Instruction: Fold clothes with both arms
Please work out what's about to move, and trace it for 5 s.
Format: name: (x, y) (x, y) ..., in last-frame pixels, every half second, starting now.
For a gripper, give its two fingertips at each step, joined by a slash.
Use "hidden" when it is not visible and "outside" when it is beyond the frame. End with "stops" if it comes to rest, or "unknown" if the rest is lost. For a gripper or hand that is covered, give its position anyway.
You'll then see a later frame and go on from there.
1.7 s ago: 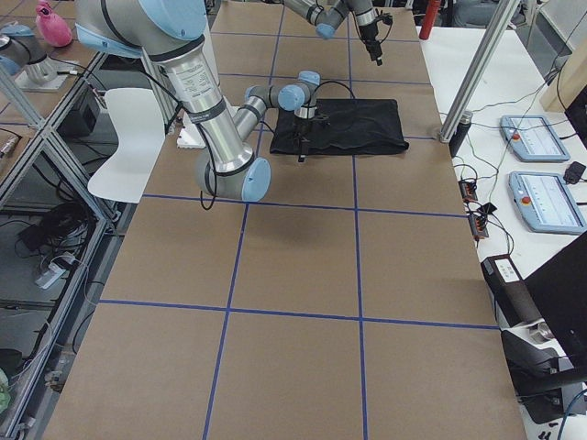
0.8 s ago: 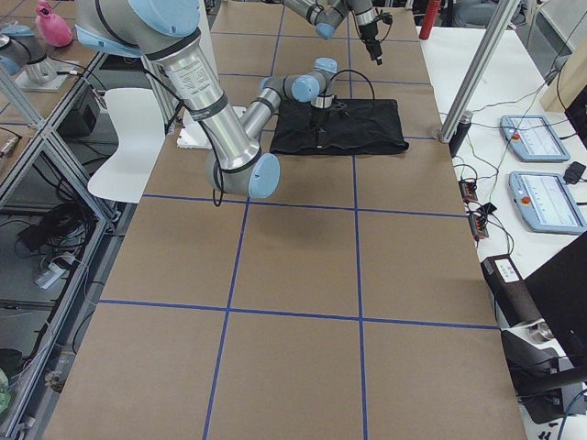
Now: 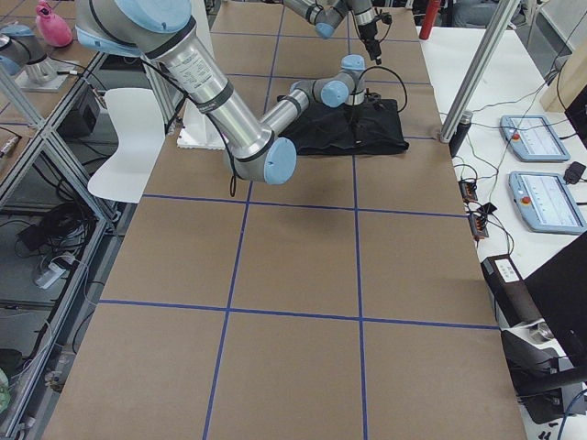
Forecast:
robot's left gripper: (373, 61)/(378, 65) (373, 60)/(378, 65) (373, 60)/(378, 65) (373, 60)/(379, 65) (374, 59)/(379, 64) (373, 58)/(378, 62) (362, 64)/(367, 68) (335, 71)/(340, 73) (310, 76)/(316, 77) (292, 89)/(298, 91) (284, 95)/(290, 99)
robot's right gripper: (351, 134)/(357, 146) (369, 131)/(375, 144) (370, 137)/(376, 149) (368, 142)/(374, 153) (374, 147)/(380, 159) (379, 150)/(385, 162) (367, 134)/(372, 149) (347, 126)/(348, 144) (326, 116)/(324, 136) (319, 113)/(316, 133) (318, 115)/(315, 135)

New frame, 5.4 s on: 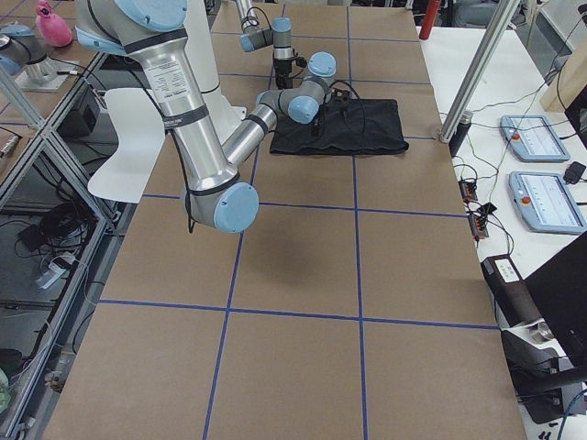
robot's right gripper: (317, 115)/(315, 135) (317, 115)/(315, 135) (317, 115)/(314, 135) (317, 115)/(315, 135) (317, 116)/(315, 136) (310, 117)/(307, 137) (289, 128)/(285, 145) (282, 132)/(279, 147) stops

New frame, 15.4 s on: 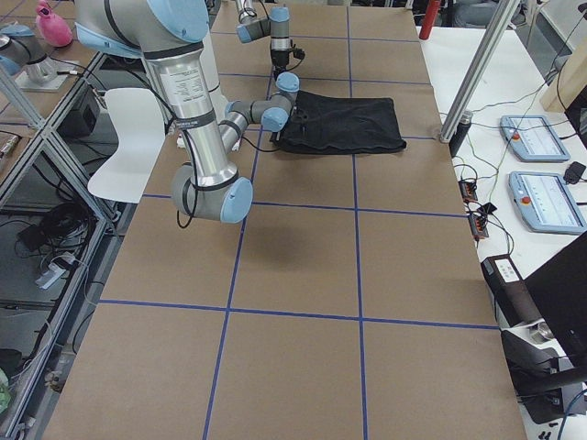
black garment: (336, 123) (327, 124) (317, 124) (318, 123) (322, 121) (326, 118) (331, 121) (337, 123) (342, 125) (348, 125) (354, 126)
robot's left gripper: (281, 95)/(281, 96) (275, 92)/(276, 92) (263, 89)/(263, 89) (261, 81)/(261, 81) (286, 70)/(287, 70) (316, 71)/(316, 72) (337, 73)/(338, 73) (348, 83)/(348, 83) (356, 86)/(356, 86) (367, 92)/(367, 92) (374, 93)/(375, 93)
robot's right gripper: (278, 142)/(278, 142) (263, 137)/(263, 137) (253, 132)/(253, 132) (263, 125)/(263, 125) (285, 115)/(285, 116) (308, 111)/(308, 112) (335, 111)/(334, 111) (354, 120)/(354, 120) (360, 127)/(360, 128) (363, 137)/(362, 138) (364, 146)/(364, 146)

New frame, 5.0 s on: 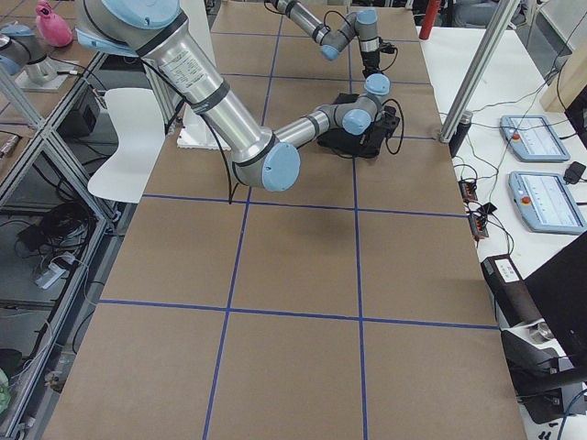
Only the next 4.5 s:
robot's left gripper: (374, 93)/(375, 93) (381, 95)/(381, 95) (385, 92)/(392, 94) (388, 81)/(400, 83) (377, 72)/(386, 76) (366, 58)/(373, 62) (364, 55)/(371, 58) stops
robot's right gripper: (364, 146)/(364, 146) (366, 145)/(365, 146) (373, 139)/(368, 148) (371, 122)/(362, 139) (359, 102)/(354, 119) (344, 92)/(346, 108) (329, 91)/(336, 101) (332, 99)/(340, 106) (334, 102)/(340, 107) (331, 106)/(337, 111)

